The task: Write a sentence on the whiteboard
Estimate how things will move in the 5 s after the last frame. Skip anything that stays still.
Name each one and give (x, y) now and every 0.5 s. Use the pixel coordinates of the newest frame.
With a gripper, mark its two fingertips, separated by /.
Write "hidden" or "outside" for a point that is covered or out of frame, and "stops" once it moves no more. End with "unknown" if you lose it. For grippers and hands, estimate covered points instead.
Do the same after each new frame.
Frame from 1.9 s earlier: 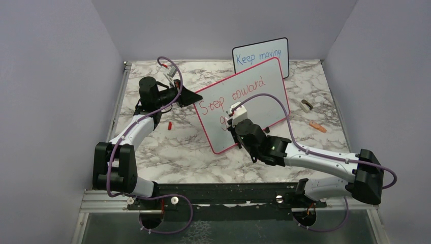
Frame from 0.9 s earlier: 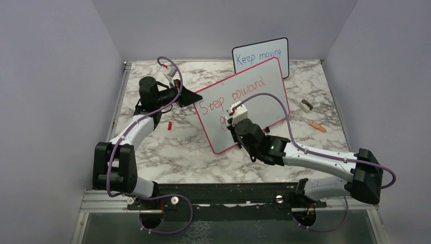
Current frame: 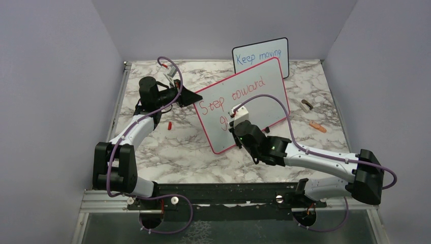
white marker with red ink: (232, 129) (232, 127) (232, 123) (235, 123) (238, 122) (237, 124) (237, 125) (238, 123) (238, 121) stops
robot's right gripper: (233, 128)/(235, 127) (233, 126)/(235, 125) (232, 123)/(234, 122) (233, 122)/(236, 121) (237, 121)/(239, 120) (237, 125)/(239, 124) (237, 123)/(239, 122) (238, 122)/(240, 121) (239, 122)/(241, 121) (238, 118)/(240, 117) (235, 120)/(237, 119)

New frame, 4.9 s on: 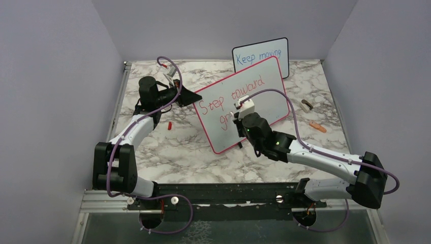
white marker with red ink: (236, 119) (236, 121) (237, 123) (238, 125) (241, 125) (246, 119) (244, 118) (243, 119) stops
robot's right gripper: (236, 119)/(238, 118) (236, 121)/(238, 120) (237, 124)/(239, 123) (238, 124)/(240, 123) (241, 125)/(243, 124) (245, 118)/(247, 117) (243, 118)/(245, 117) (242, 119)/(244, 118) (242, 118)/(244, 117) (241, 119)/(243, 118) (242, 122)/(244, 121)

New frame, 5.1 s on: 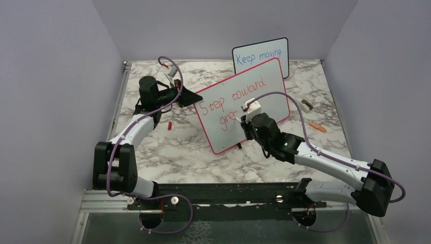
white marker with red ink: (243, 123) (244, 123) (244, 121) (243, 120) (245, 122) (248, 123) (251, 120) (251, 119) (250, 118) (248, 118) (246, 117)
robot's right gripper: (242, 123)/(244, 122) (244, 123)/(246, 122) (243, 120)/(245, 119) (243, 119)/(245, 118) (245, 122)/(247, 121) (247, 123)/(249, 122) (250, 119)/(252, 119) (251, 118)/(253, 117) (250, 116)/(252, 116) (247, 118)/(249, 117) (244, 116)/(247, 115)

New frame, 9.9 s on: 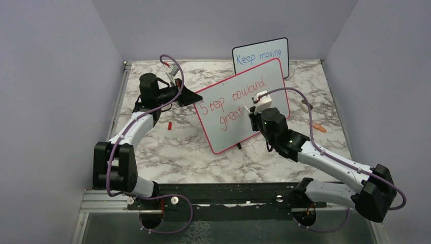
white marker with red ink: (251, 113) (252, 117) (253, 120) (253, 118) (252, 115) (253, 113) (255, 115) (257, 117) (258, 114) (258, 112) (259, 110)
robot's right gripper: (250, 113)/(252, 112) (251, 117)/(254, 116) (252, 120)/(254, 120) (252, 118)/(254, 118) (251, 115)/(254, 114) (253, 111)/(255, 111) (254, 115)/(256, 114) (255, 117)/(258, 117) (258, 114)/(260, 113) stops

